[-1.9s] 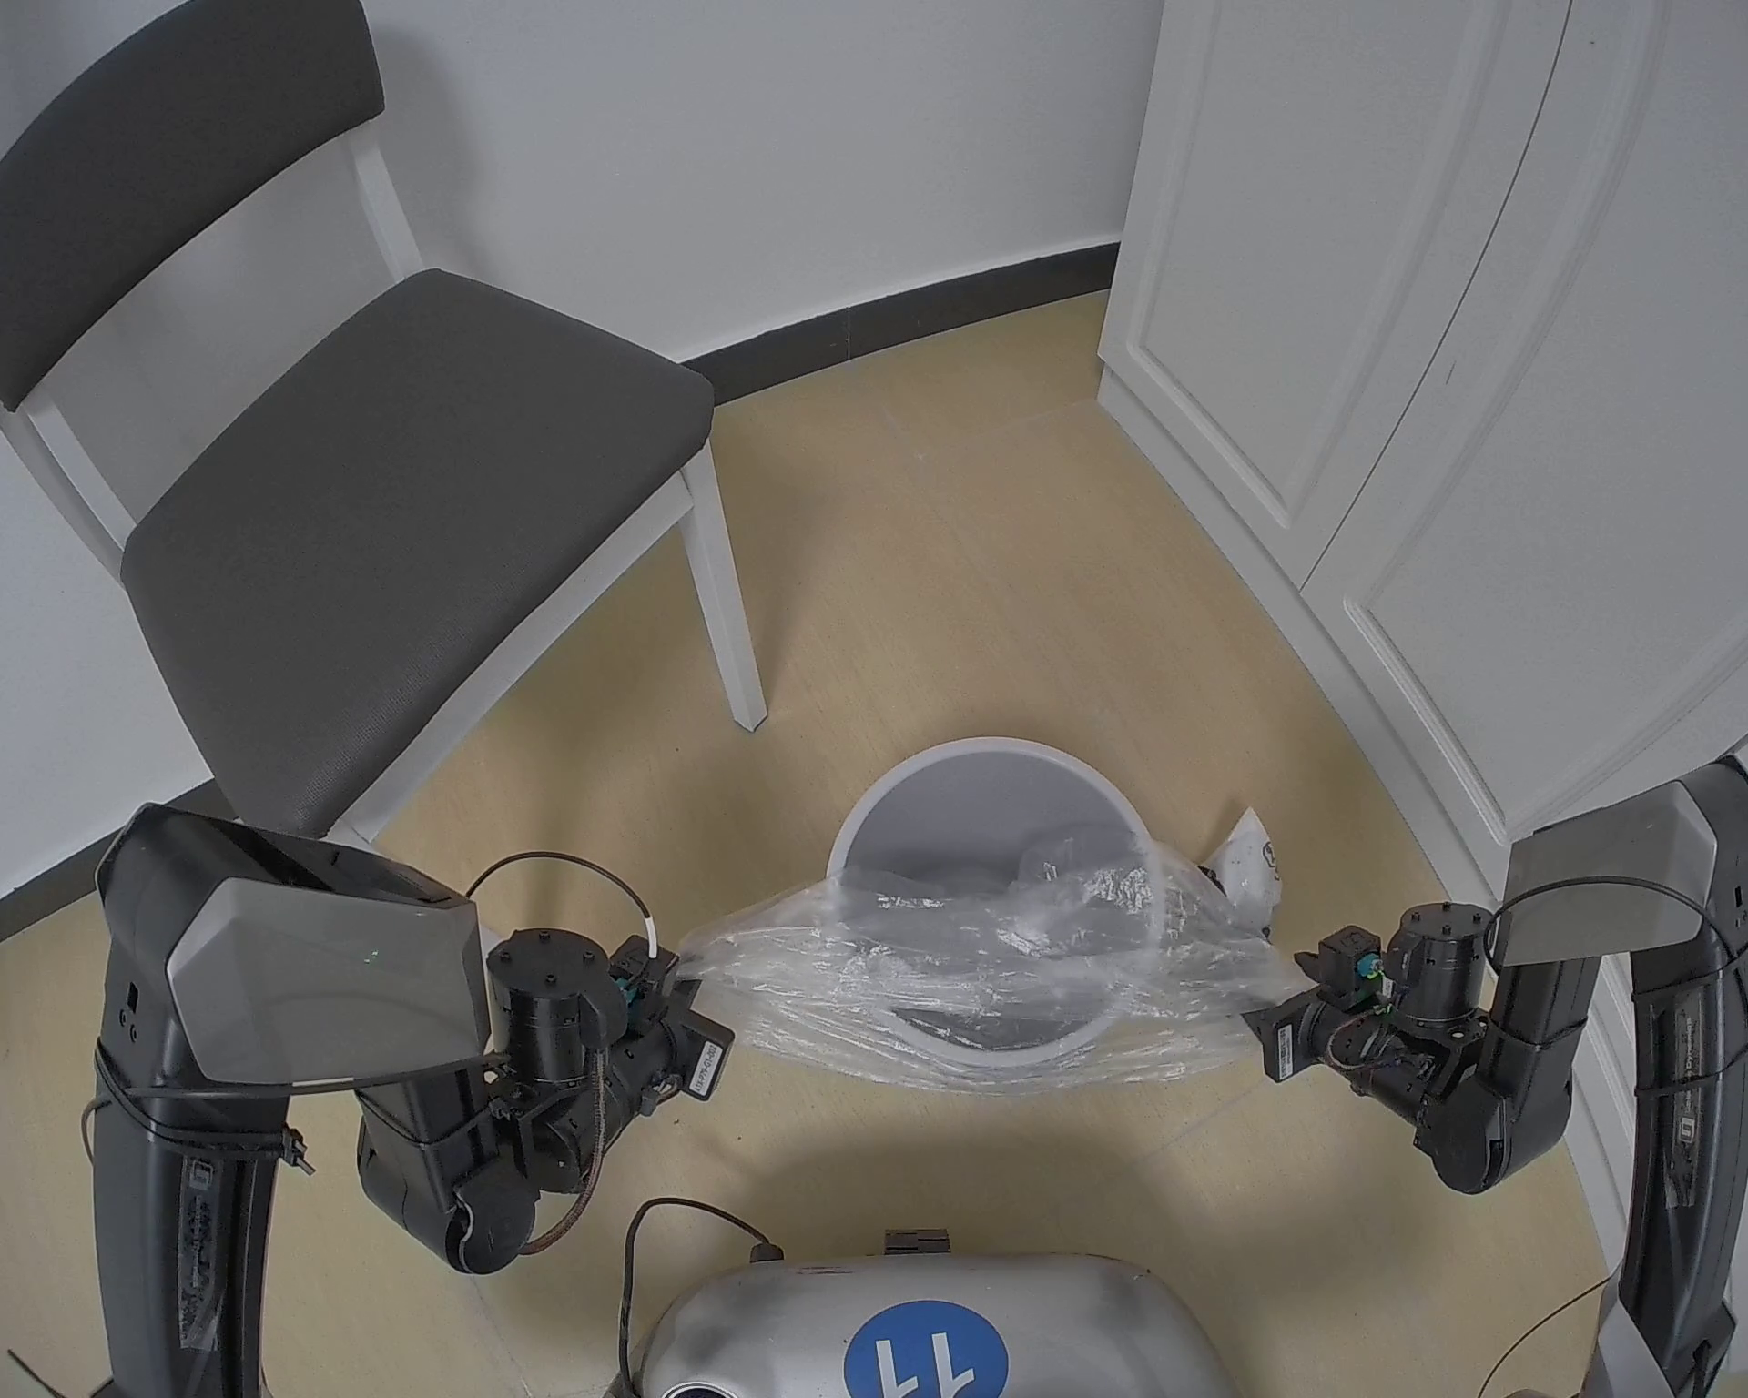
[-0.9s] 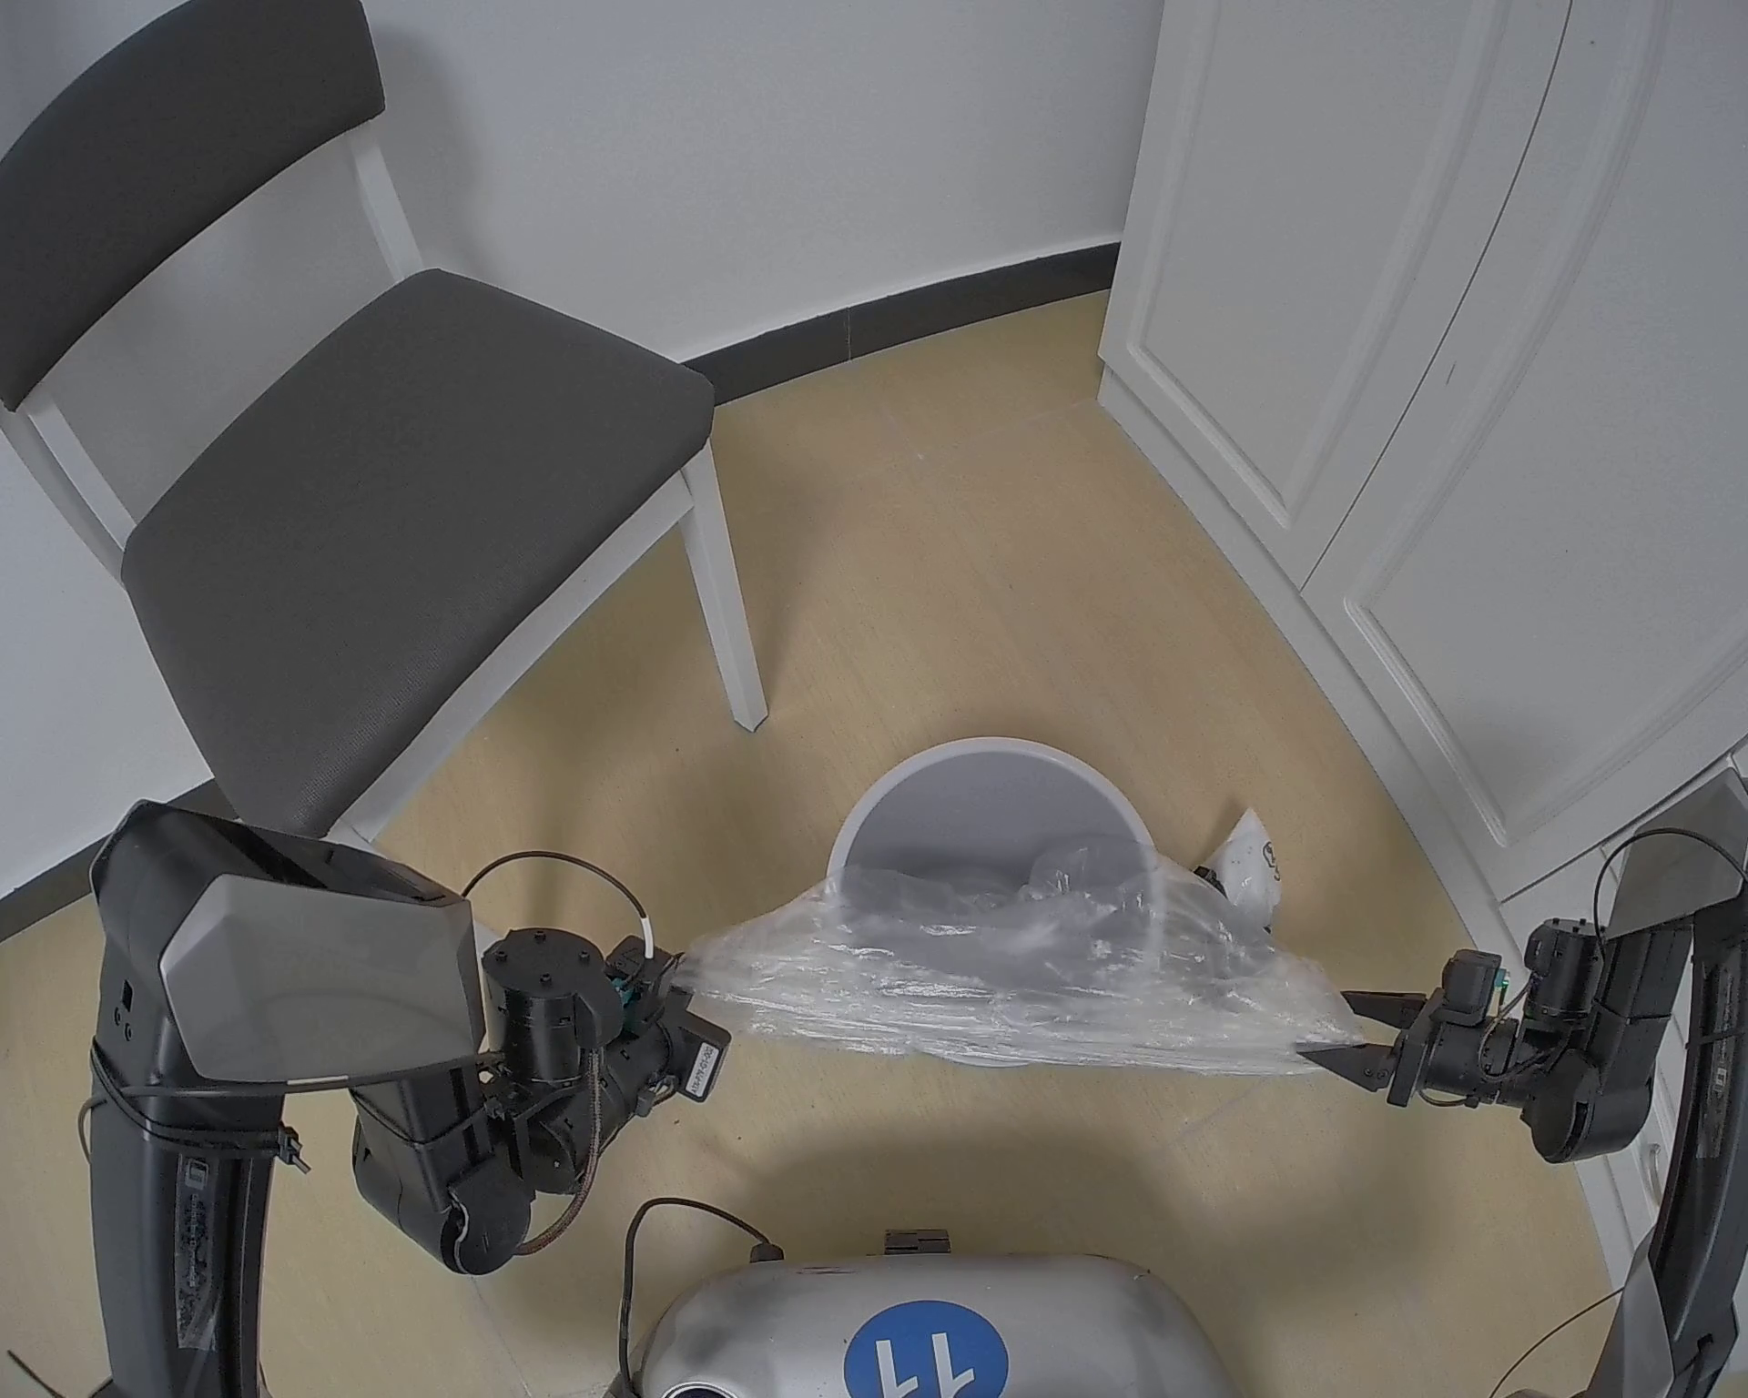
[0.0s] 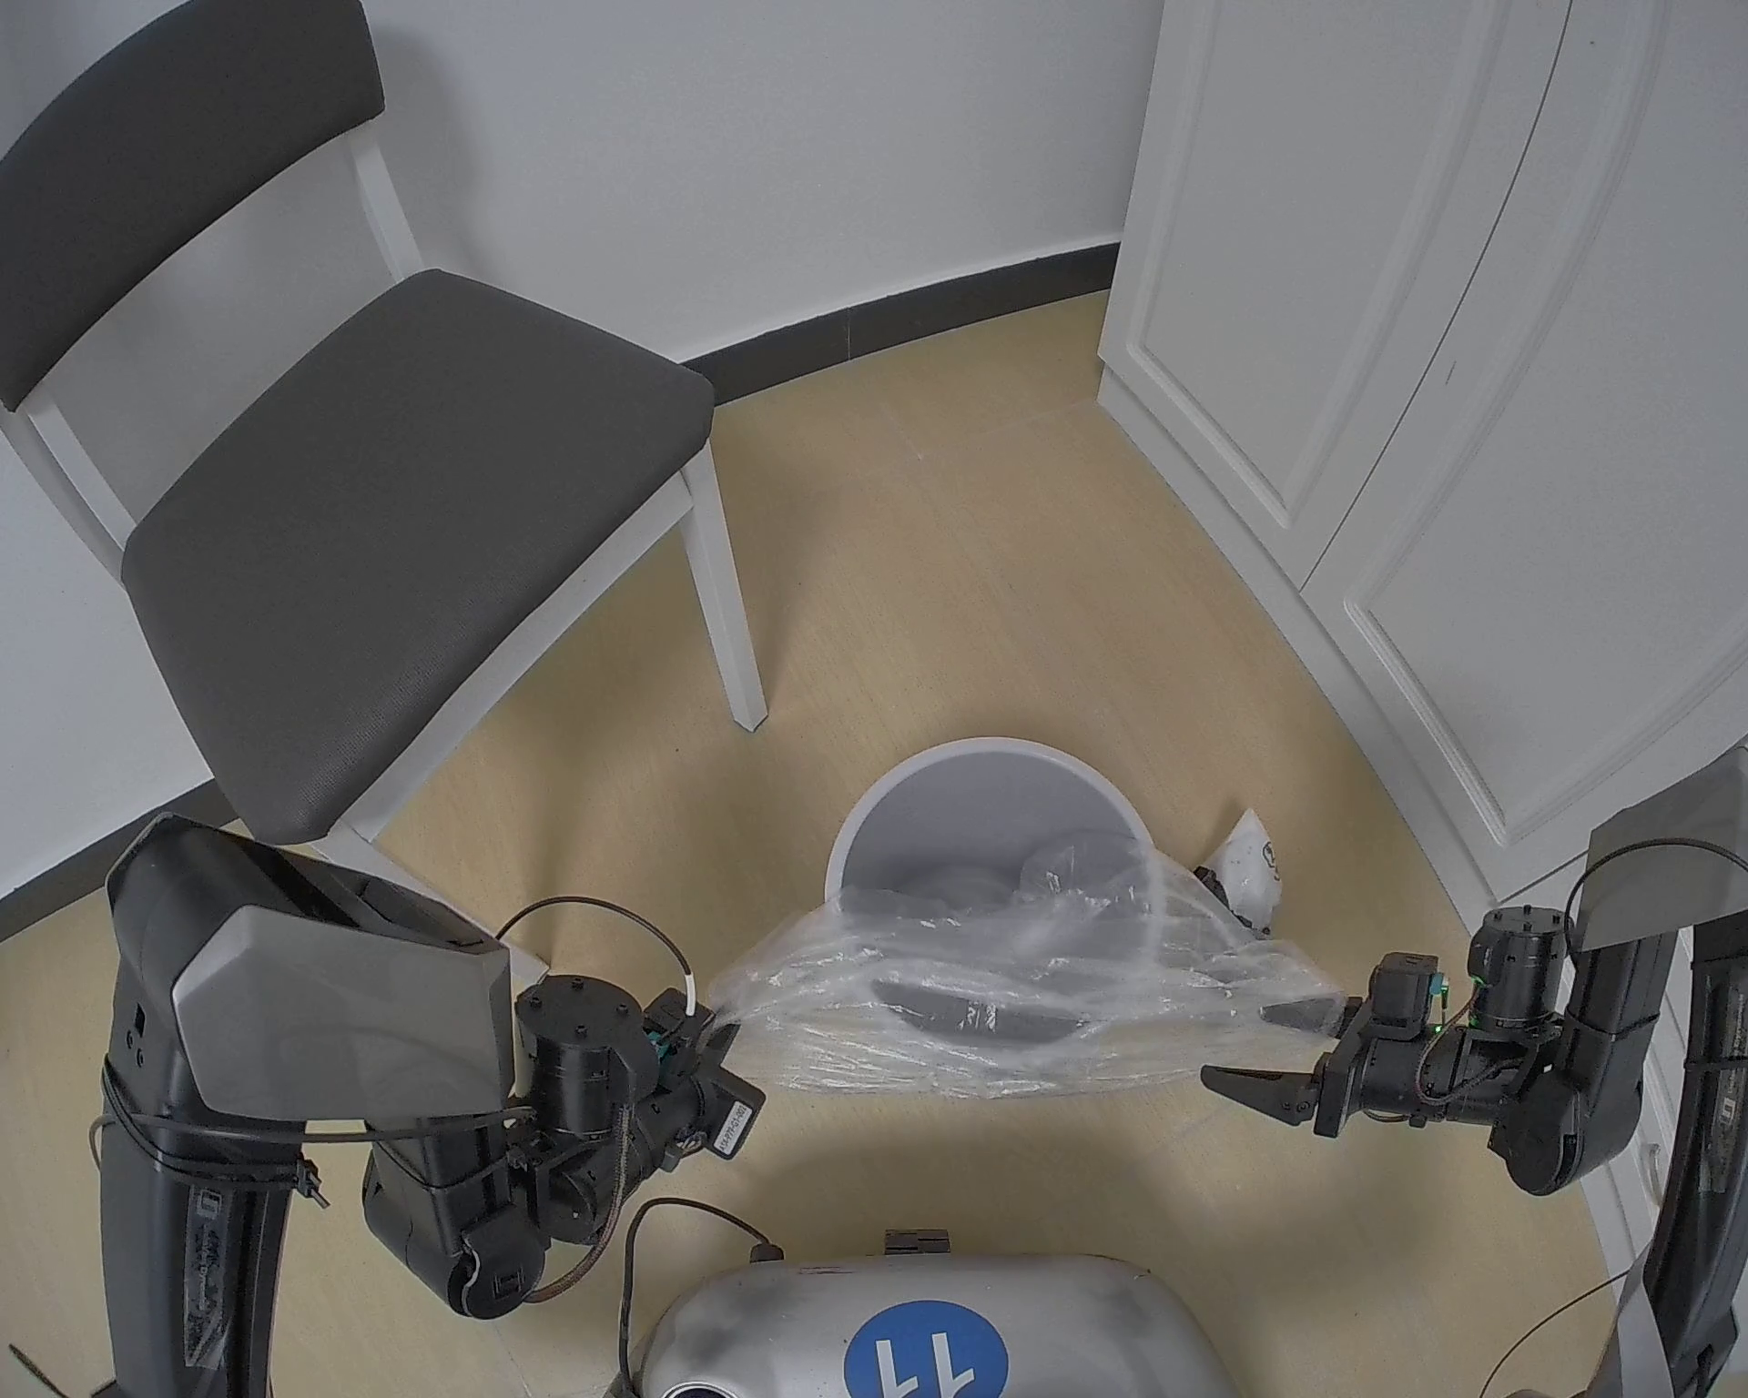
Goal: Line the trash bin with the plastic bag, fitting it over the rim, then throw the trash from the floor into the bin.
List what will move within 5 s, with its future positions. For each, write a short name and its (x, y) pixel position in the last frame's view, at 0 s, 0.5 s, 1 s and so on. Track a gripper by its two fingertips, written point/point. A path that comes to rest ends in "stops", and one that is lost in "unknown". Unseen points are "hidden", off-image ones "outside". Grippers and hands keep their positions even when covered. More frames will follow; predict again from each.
clear plastic bag: (1016, 983) (1035, 983) (1013, 1002) (1016, 999) (997, 989) (978, 978) (965, 971) (962, 968) (958, 966) (966, 940) (980, 889)
robot's left gripper: (724, 1022)/(731, 1026) (721, 1067)/(727, 1072) (696, 1082)/(702, 1087) (701, 1055)/(708, 1059) (712, 981)/(720, 986) (704, 960)/(711, 963) (624, 923)/(749, 983) (624, 923)/(748, 984) (623, 924)/(747, 985) (619, 923)/(744, 985) (617, 902)/(746, 971)
robot's right gripper: (1214, 1079)/(1269, 1018) (1231, 1055)/(1296, 985) (1301, 1027)/(1351, 971) (1304, 954)/(1372, 920) (1244, 897)/(1360, 849) (1104, 1013)/(1210, 883) (1083, 1118)/(1164, 990) (1068, 1097)/(1148, 975) (1102, 982)/(1107, 976) (1084, 797)/(1090, 792) (1070, 627)/(1076, 624)

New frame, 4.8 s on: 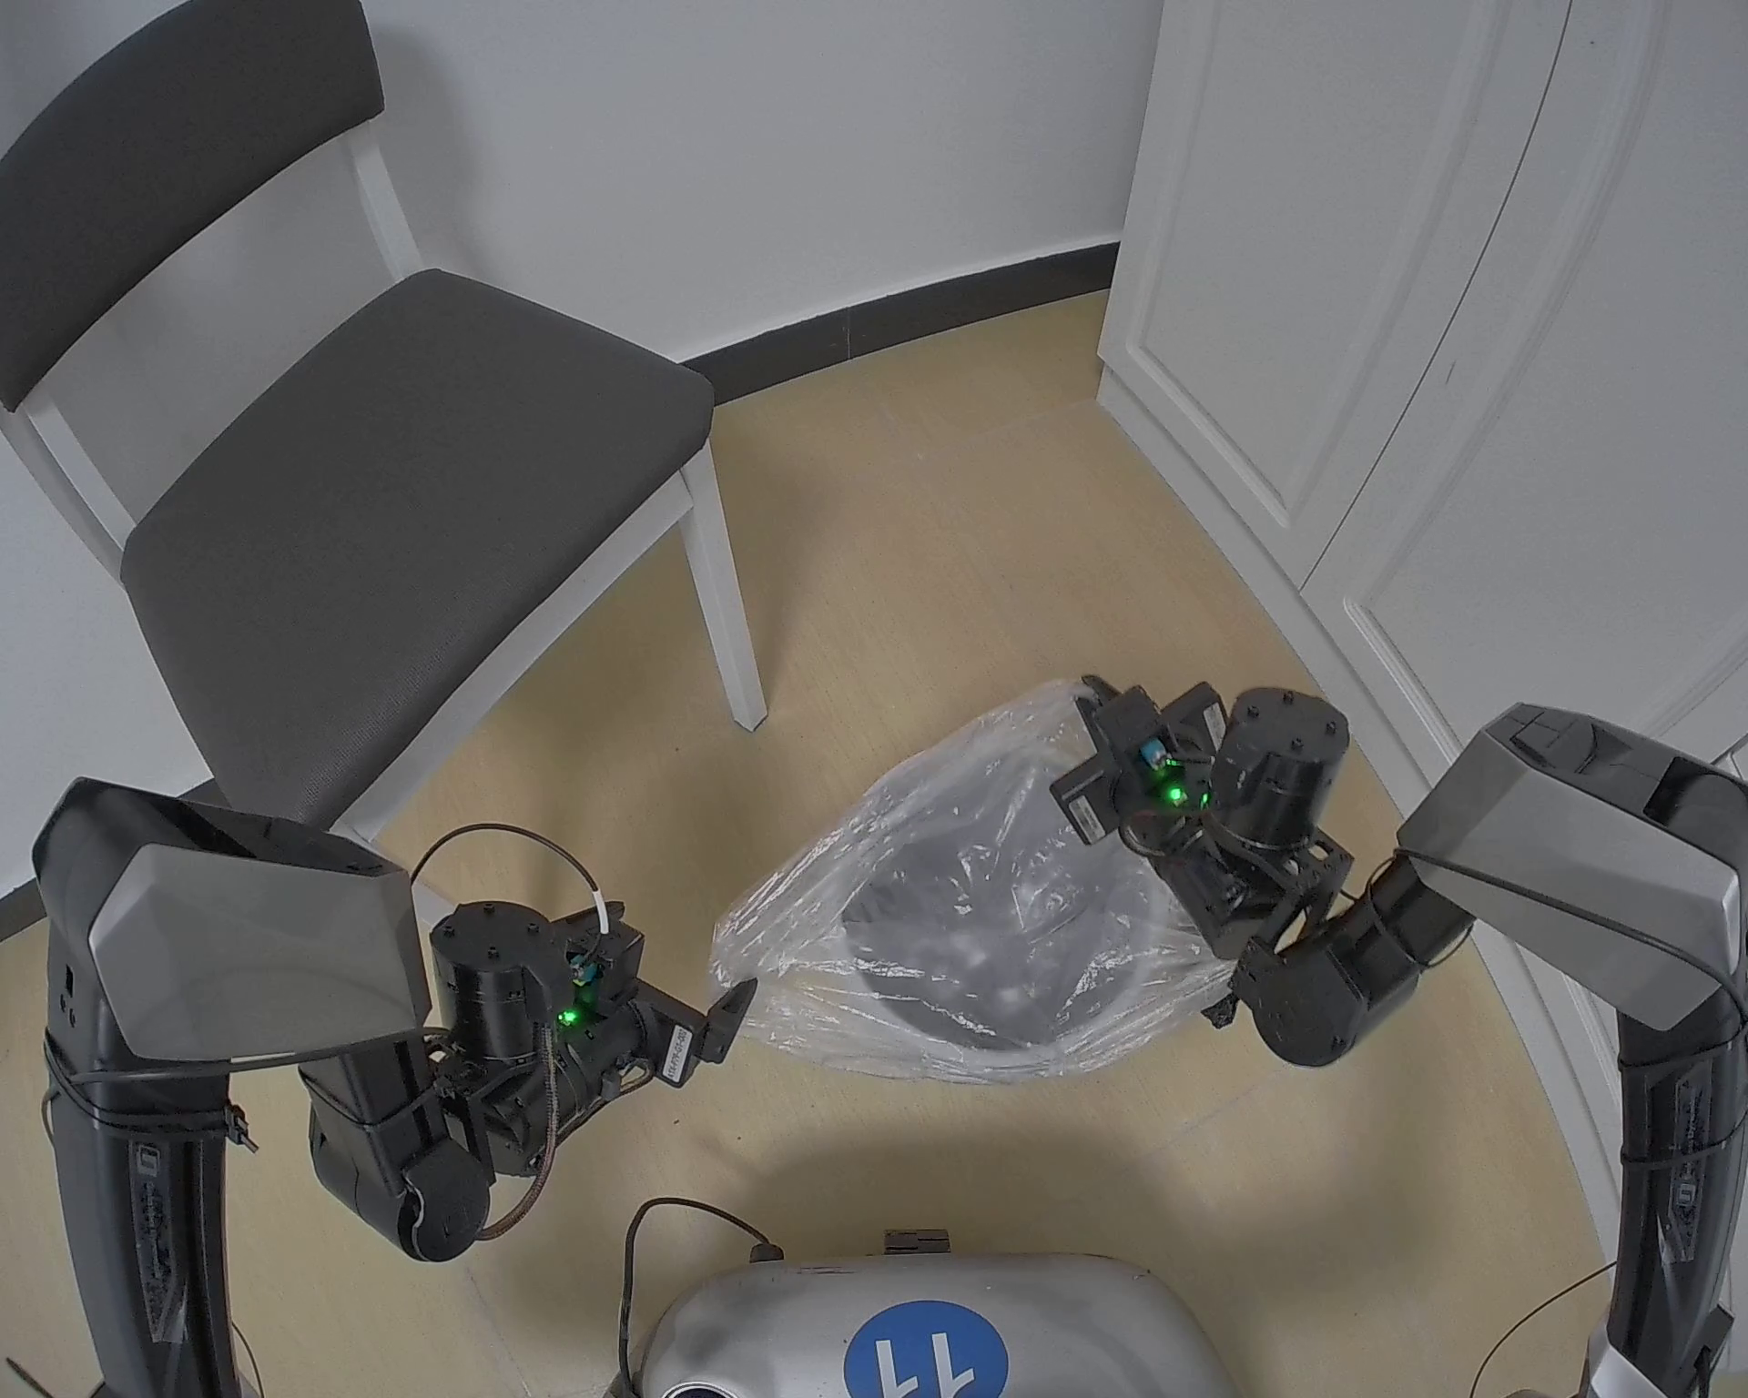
clear plastic bag: (980, 904) (979, 867) (976, 841) (968, 853) (967, 856) (972, 854) (977, 852) (981, 849) (984, 846) (986, 844) (980, 857)
robot's left gripper: (620, 916)/(746, 984) (614, 884)/(745, 953) (615, 873)/(748, 944) (612, 868)/(746, 940) (617, 866)/(753, 941) (615, 847)/(756, 923) (694, 807)/(847, 863) (710, 831)/(861, 862) (663, 812)/(807, 828) (663, 805)/(801, 814) (656, 818)/(788, 824)
robot's right gripper: (1081, 687)/(1087, 682) (1049, 605)/(1055, 602) (1041, 569)/(1061, 564) (1006, 699)/(1126, 652) (1077, 673)/(1210, 634) (1085, 667)/(1225, 650) (1139, 787)/(1270, 778) (1119, 757)/(1238, 767) (1140, 774)/(1253, 788) (1164, 747)/(1271, 770) (1157, 773)/(1260, 797)

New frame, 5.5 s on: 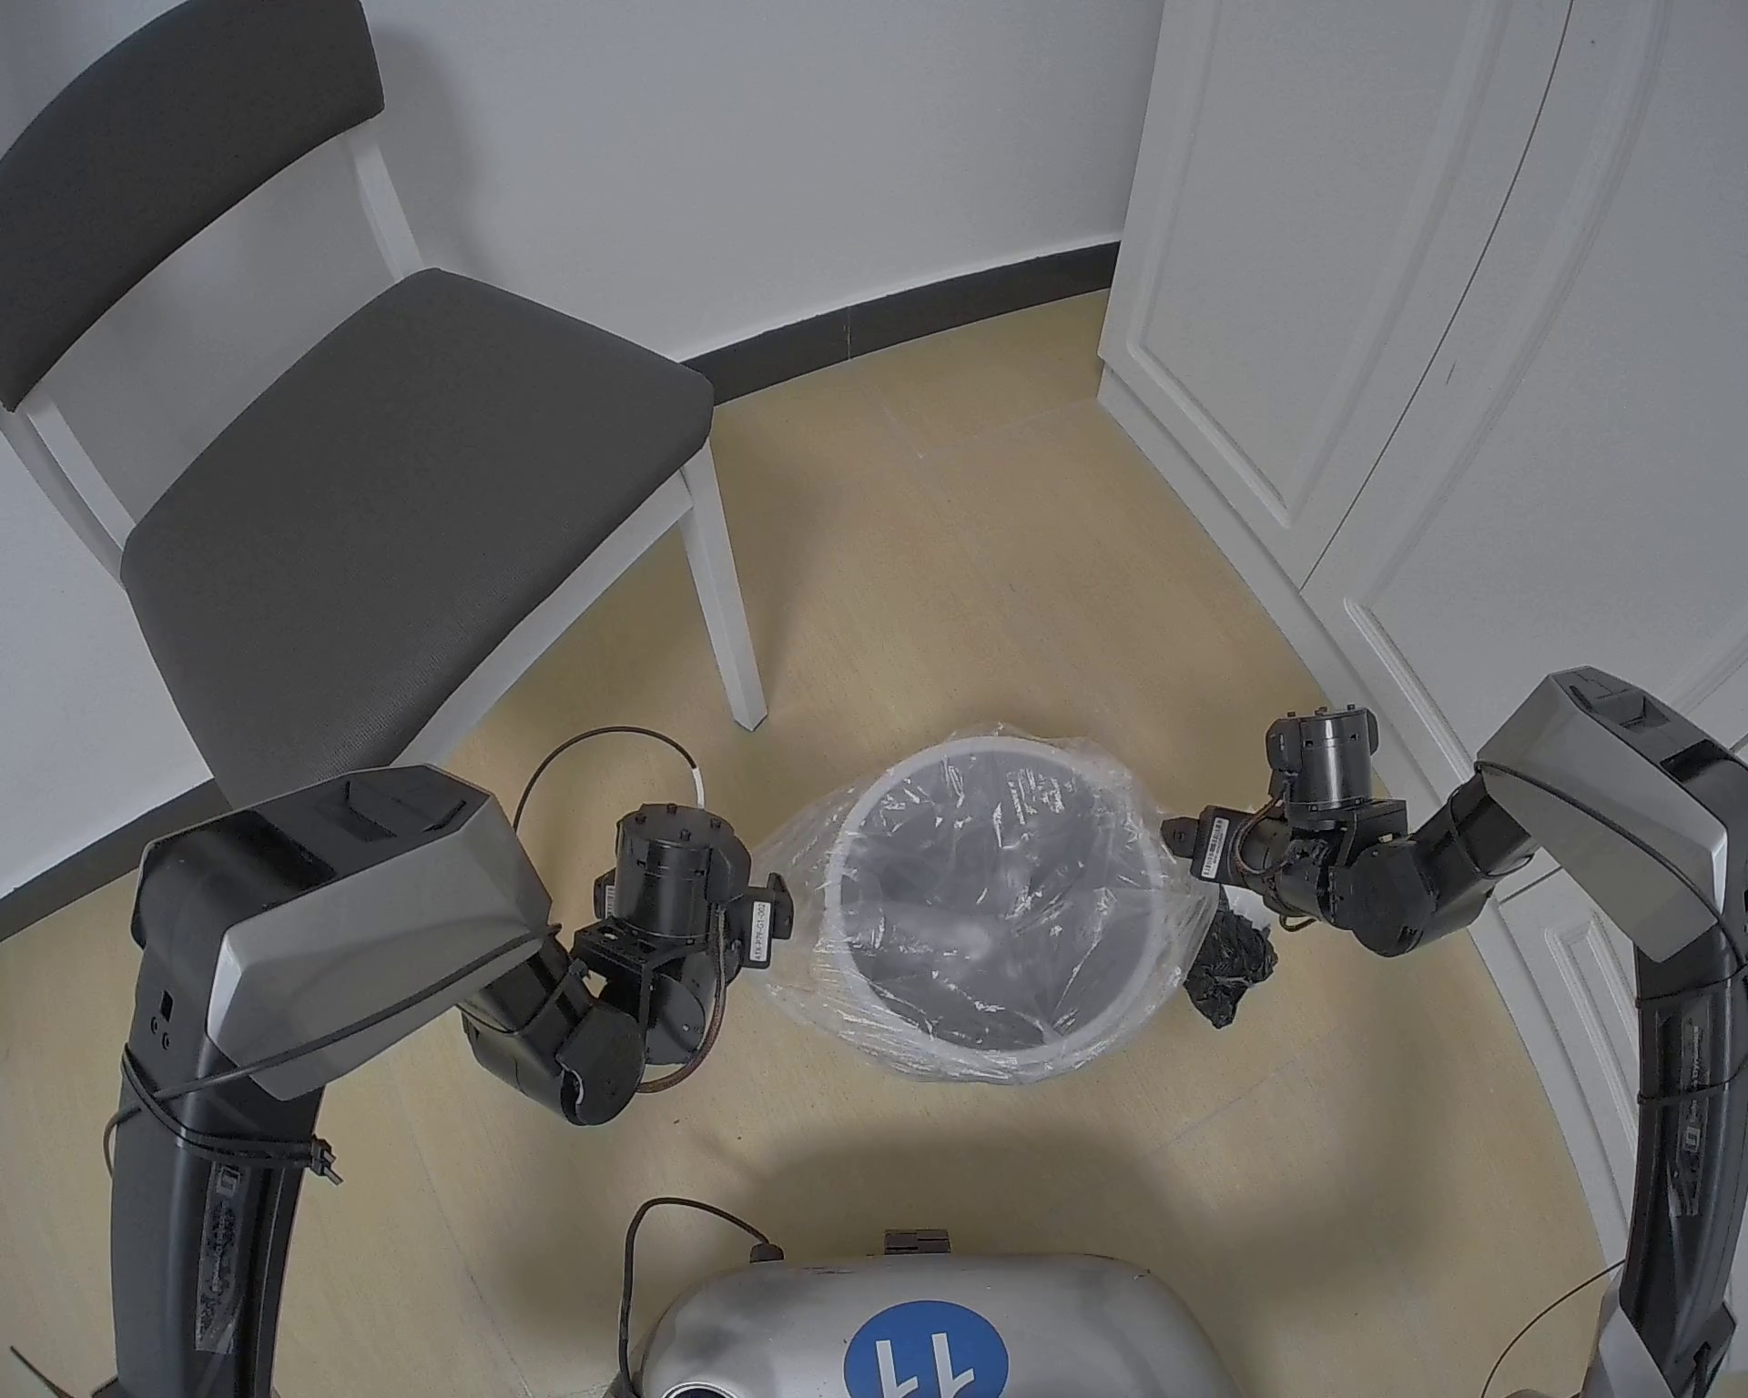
robot's left gripper: (642, 872)/(770, 886) (633, 896)/(761, 915) (647, 910)/(772, 927) (646, 907)/(765, 917) (634, 909)/(752, 916) (596, 887)/(724, 906) (556, 828)/(695, 847) (565, 791)/(717, 810) (568, 782)/(724, 800) (642, 786)/(809, 806) (734, 793)/(887, 838)
robot's right gripper: (1172, 830)/(1274, 849) (1197, 870)/(1303, 874) (1176, 899)/(1278, 904) (1153, 881)/(1249, 901) (1193, 878)/(1296, 883) (1229, 823)/(1337, 825) (1217, 749)/(1337, 746) (1304, 756)/(1439, 669) (1389, 812)/(1532, 677) (1407, 795)/(1550, 671) (1433, 713)/(1549, 669)

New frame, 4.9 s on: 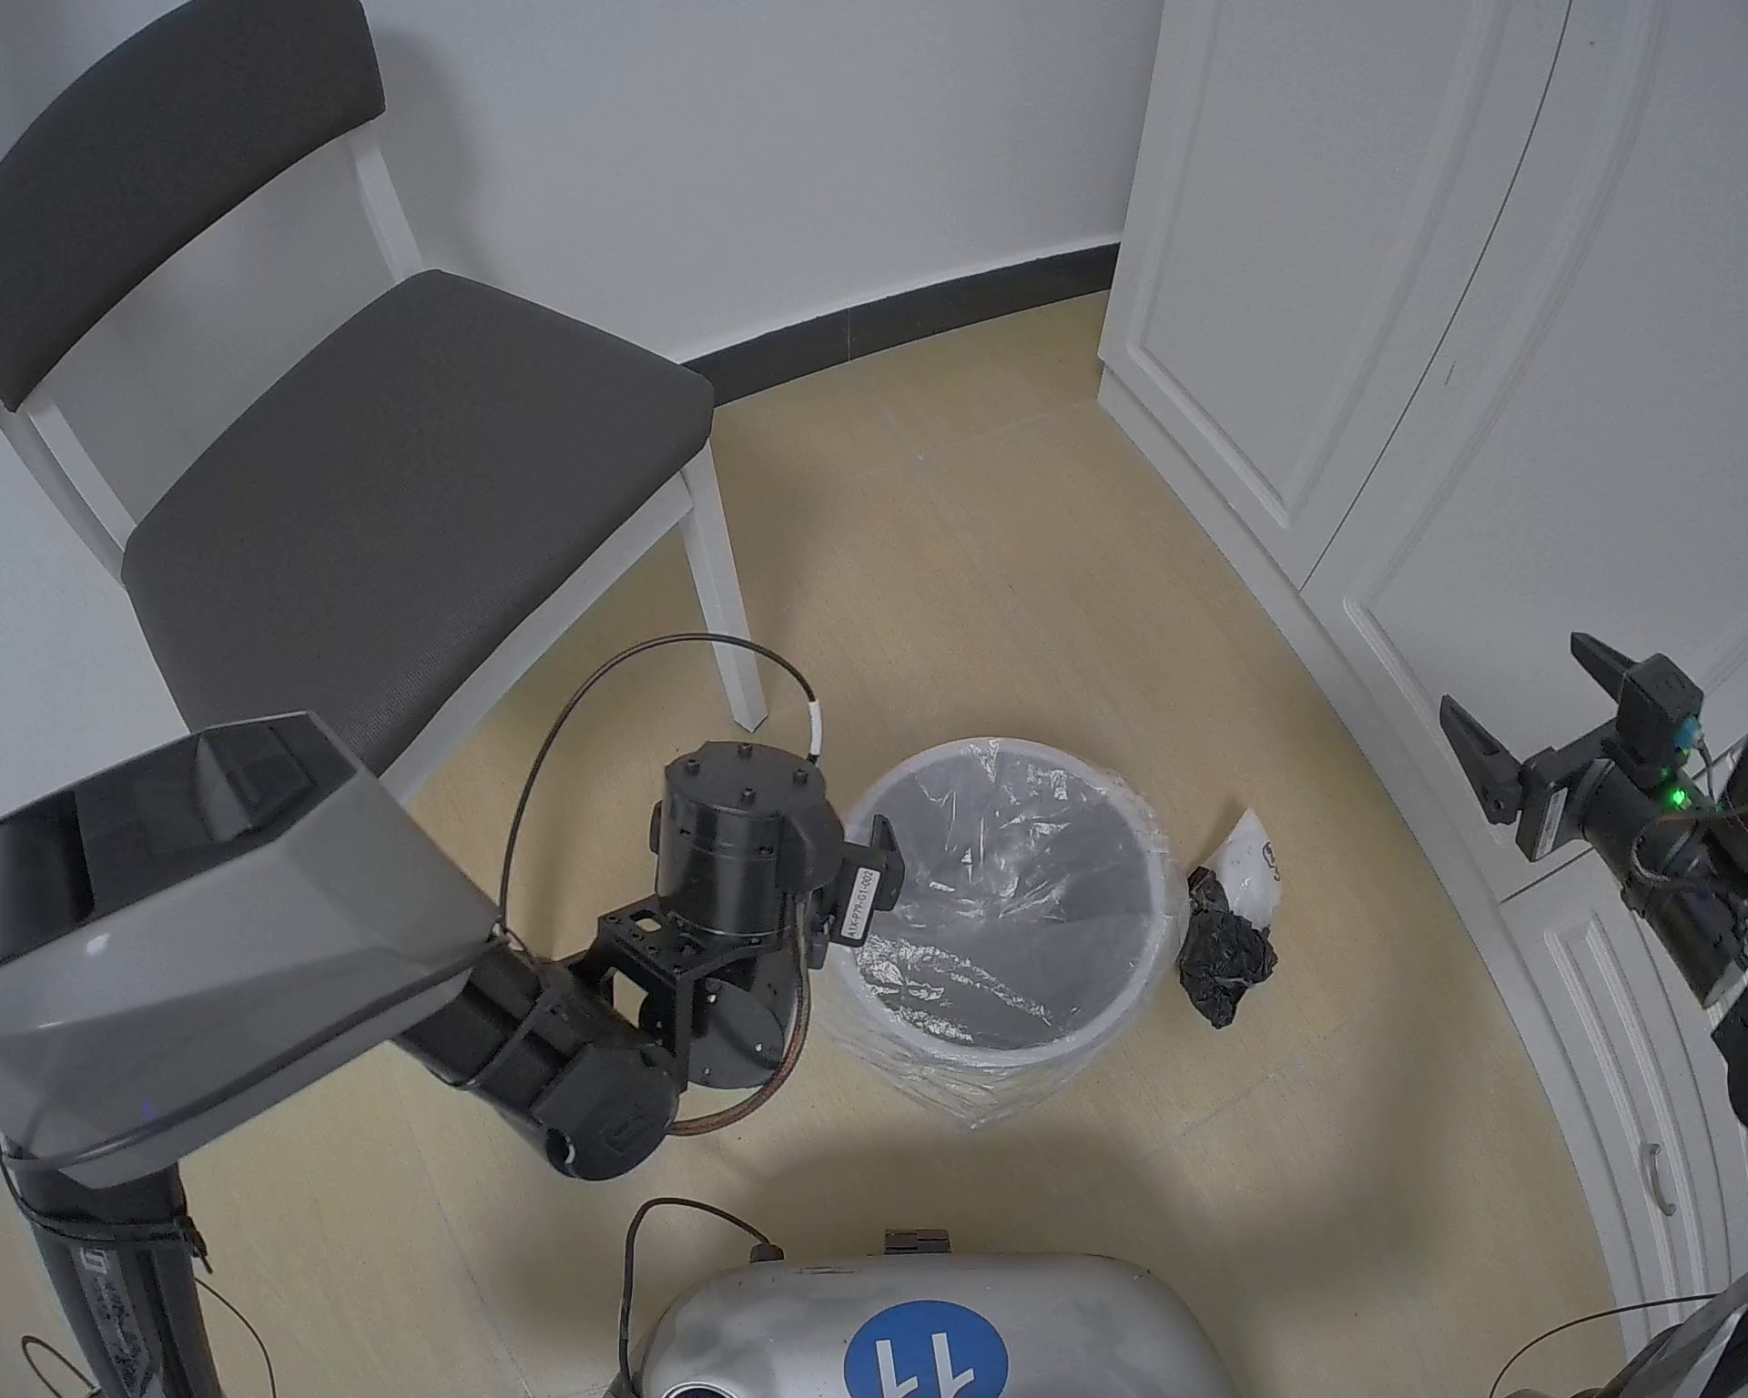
robot's left gripper: (715, 791)/(873, 832) (786, 822)/(916, 878) (788, 888)/(908, 950) (811, 909)/(936, 977) (886, 818)/(1006, 886) (915, 854)/(1011, 929) (907, 881)/(995, 952) (931, 863)/(1025, 931) (911, 869)/(1011, 943) (868, 822)/(992, 885) (773, 698)/(927, 749)
robot's right gripper: (1451, 705)/(1574, 644) (1402, 723)/(1504, 708) (1395, 757)/(1497, 735) (1396, 769)/(1498, 743) (1395, 769)/(1497, 743) (1399, 772)/(1501, 744) (1397, 787)/(1498, 755) (1397, 790)/(1498, 758) (1402, 786)/(1503, 755) (1381, 814)/(1475, 786) (1301, 856)/(1393, 862)

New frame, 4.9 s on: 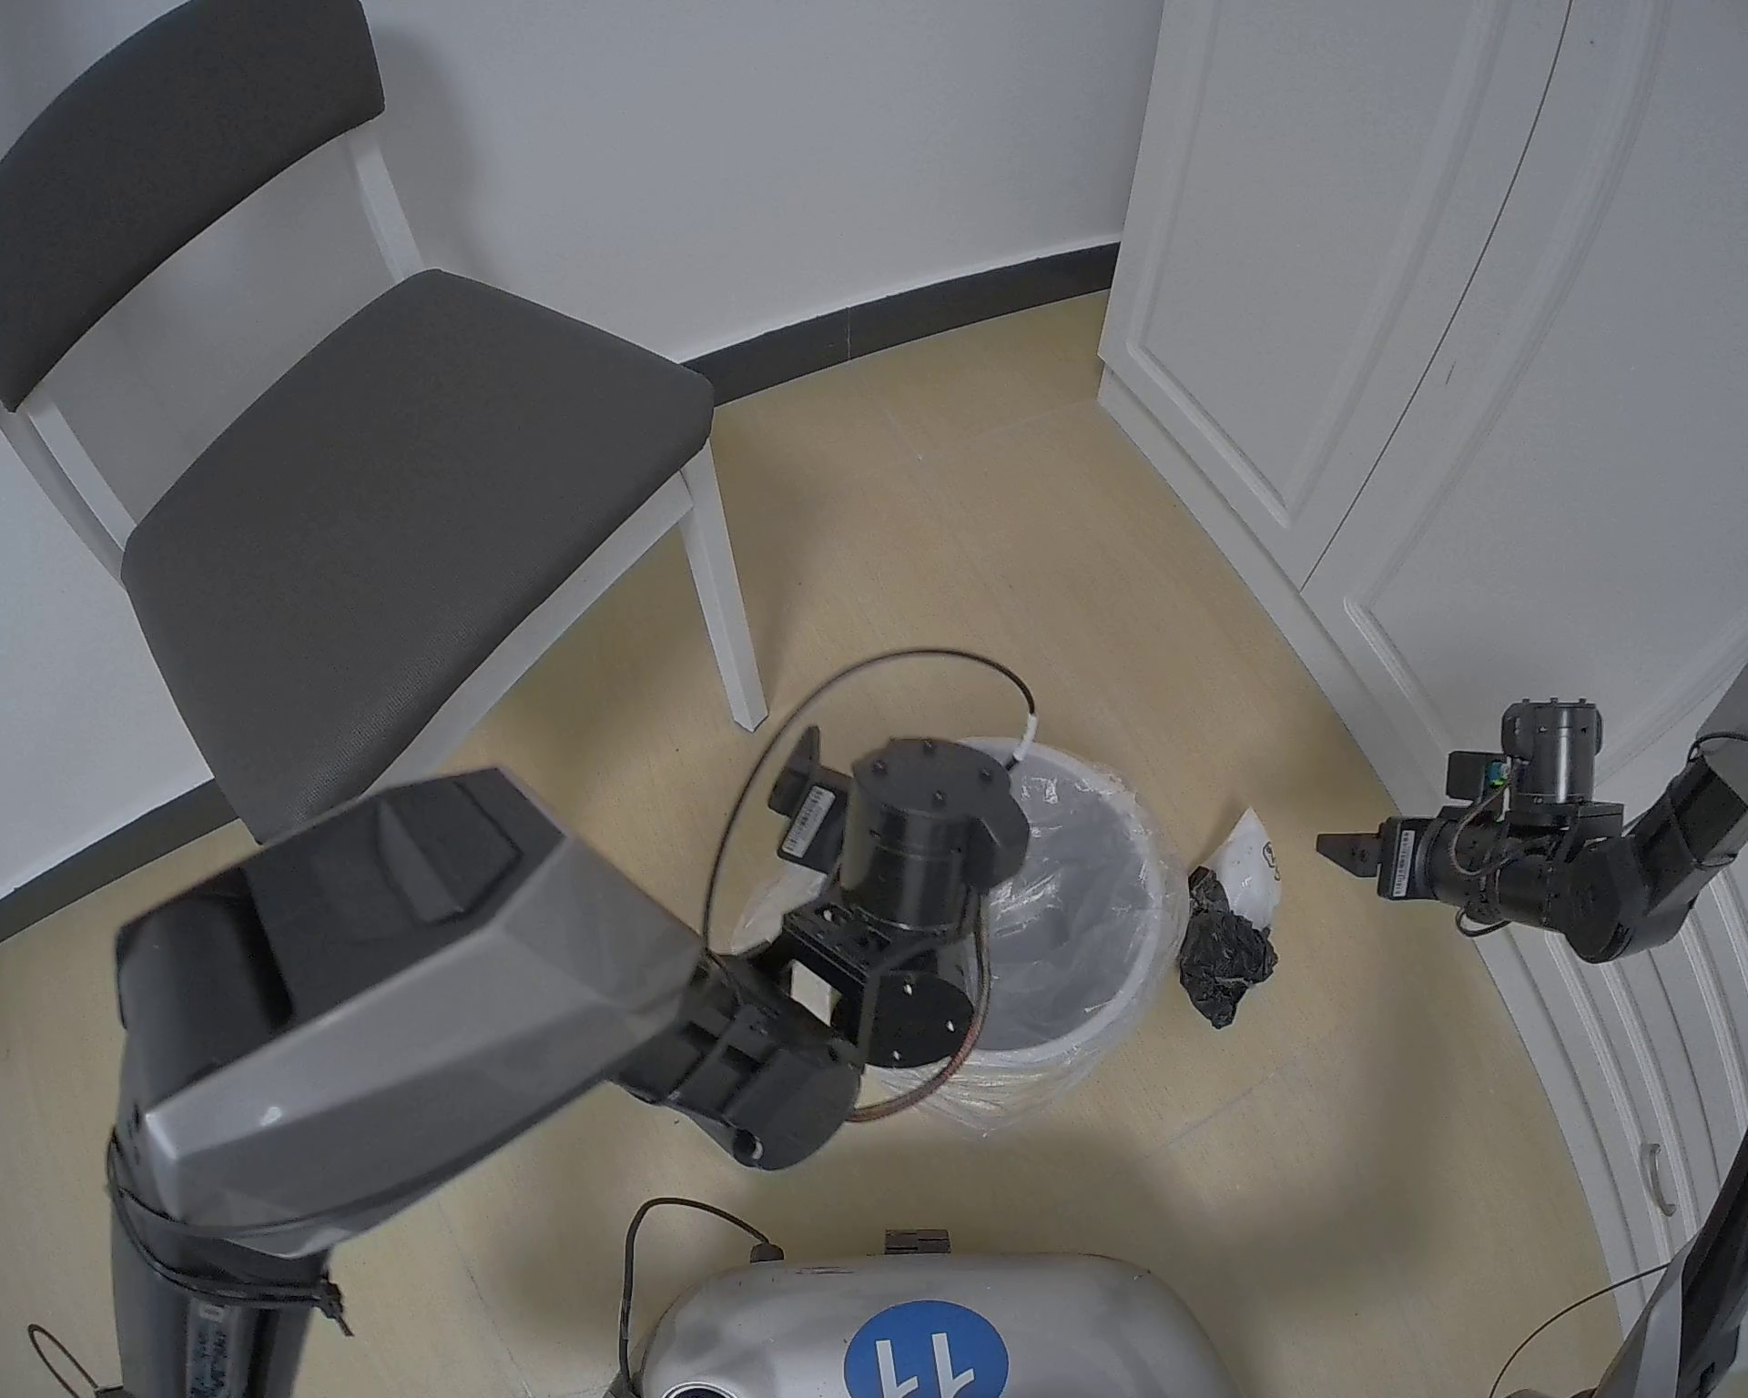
crumpled black plastic trash: (1224, 947) (1224, 947) (1224, 947) (1227, 943) (1231, 944) (1235, 953) (1236, 948) (1259, 925) (1320, 895) (1368, 853) (1313, 825)
crumpled white wrapper: (1243, 871) (1243, 871) (1243, 871) (1246, 866) (1252, 873) (1259, 890) (1259, 890) (1281, 876) (1338, 853) hidden hidden
robot's left gripper: (811, 741)/(958, 797) (541, 525)/(715, 545) (499, 497)/(678, 510) (511, 476)/(697, 490) (479, 455)/(671, 464) (485, 464)/(676, 475) (483, 468)/(674, 477) (375, 499)/(563, 503) (272, 527)/(446, 527) (281, 564)/(448, 539) (303, 579)/(470, 549)
robot's right gripper: (1324, 844)/(1415, 844) (1245, 888)/(1338, 900) (1226, 882)/(1309, 913) (1194, 829)/(1269, 865) (1197, 865)/(1272, 900) (1199, 877)/(1275, 911) (1235, 895)/(1242, 899) (1263, 882)/(1271, 886) (1330, 855)/(1335, 861) (1358, 825)/(1364, 832) (1394, 743)/(1401, 751)

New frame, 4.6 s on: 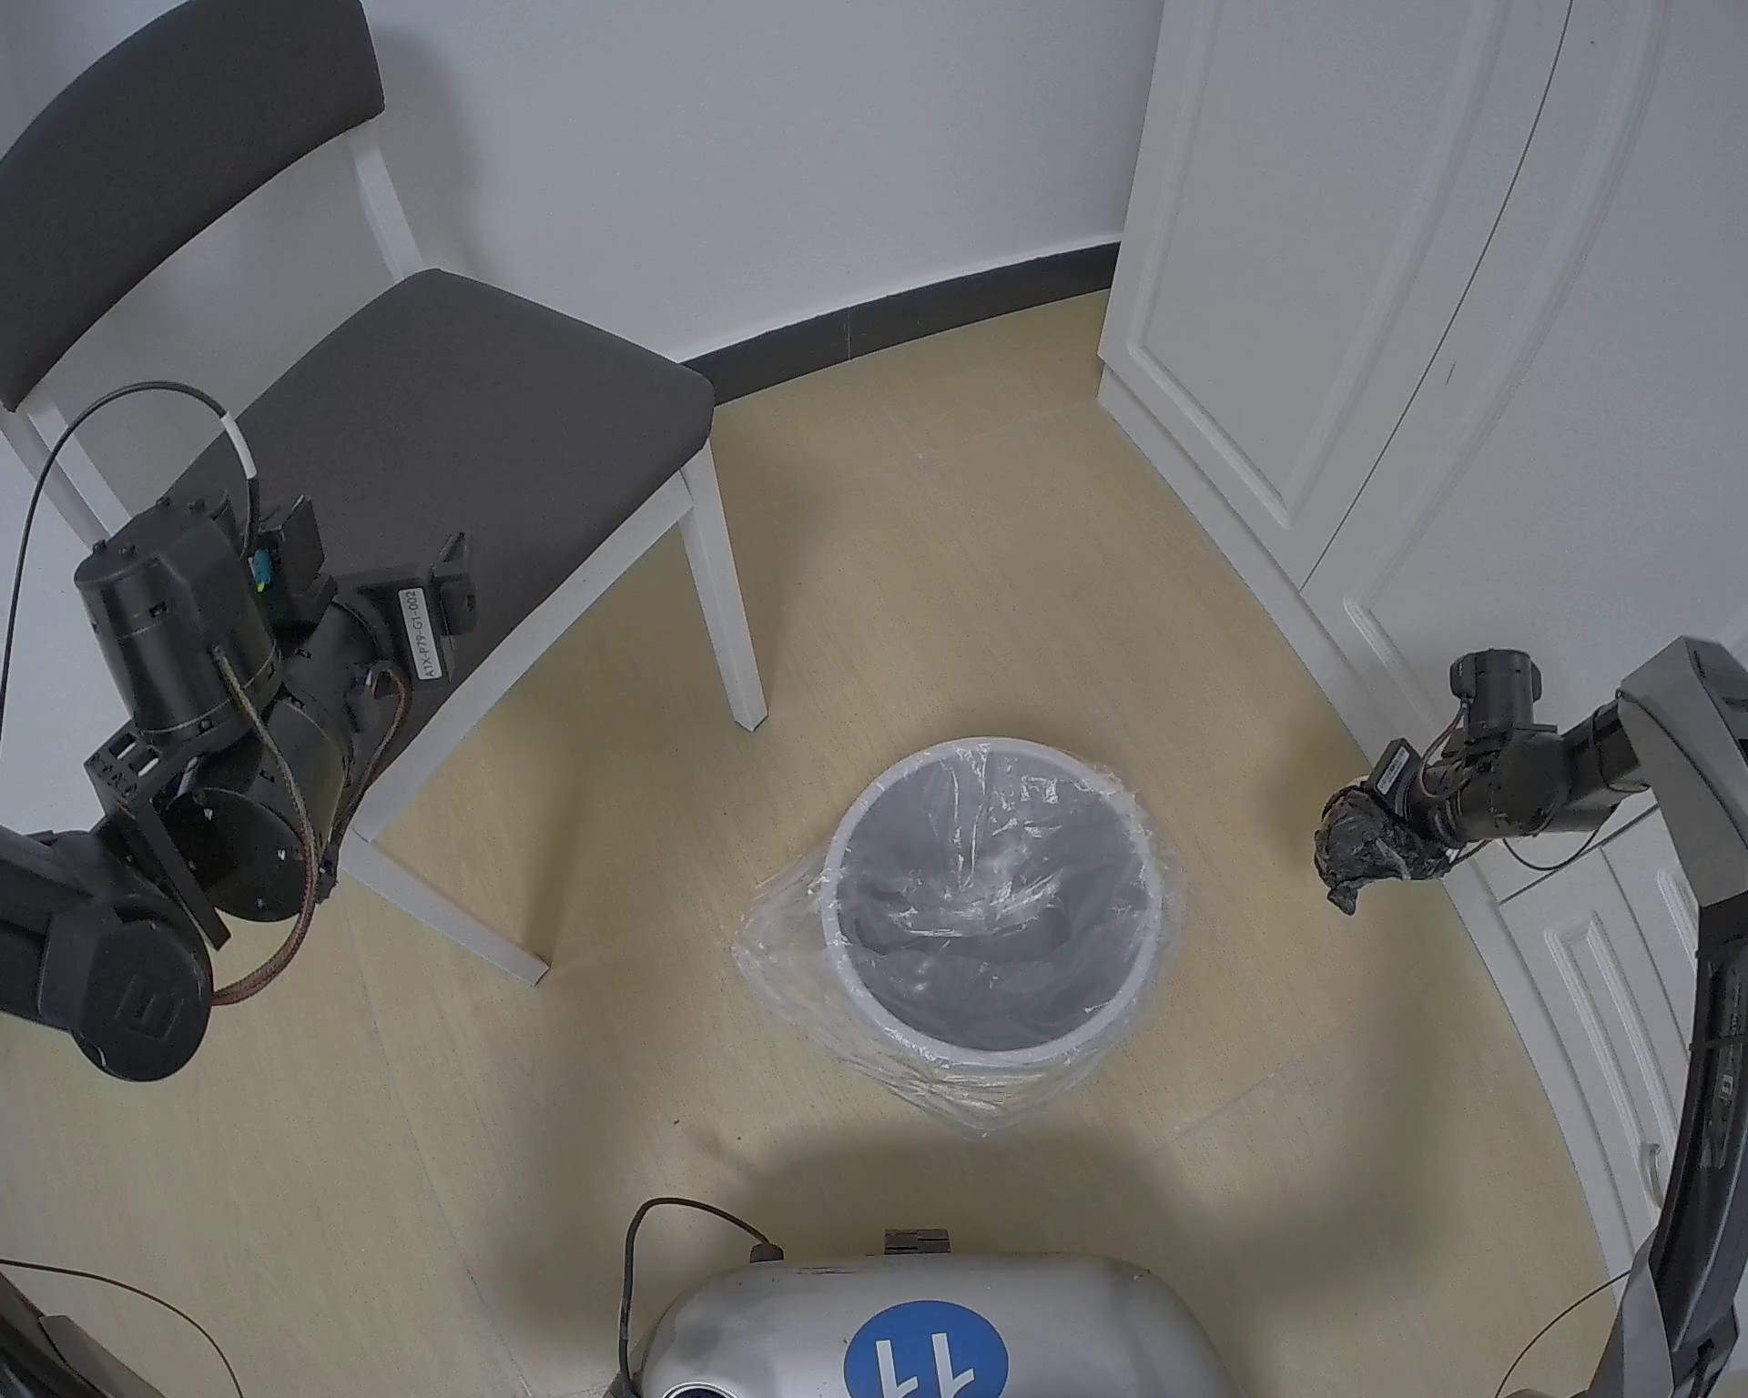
crumpled black plastic trash: (1377, 844) (1297, 820) (1218, 796) (1139, 773) (1055, 862) (1002, 913) (989, 946) (990, 942) (991, 937) (990, 935) (976, 938)
robot's left gripper: (294, 577)/(460, 548) (305, 578)/(473, 549) (293, 544)/(470, 517) (302, 556)/(482, 538) (314, 564)/(493, 549) (328, 577)/(506, 566) (339, 584)/(517, 575) (354, 595)/(530, 588) stops
robot's right gripper: (1368, 810)/(1375, 817) (1391, 716)/(1399, 724) (1267, 656)/(1277, 666) (1106, 709)/(1117, 719) (1021, 815)/(1033, 823) (980, 860)/(992, 869) (980, 907)/(990, 916) (994, 880)/(1003, 889) (998, 889)/(1006, 898) (998, 900)/(1007, 910) (992, 902)/(1008, 919)

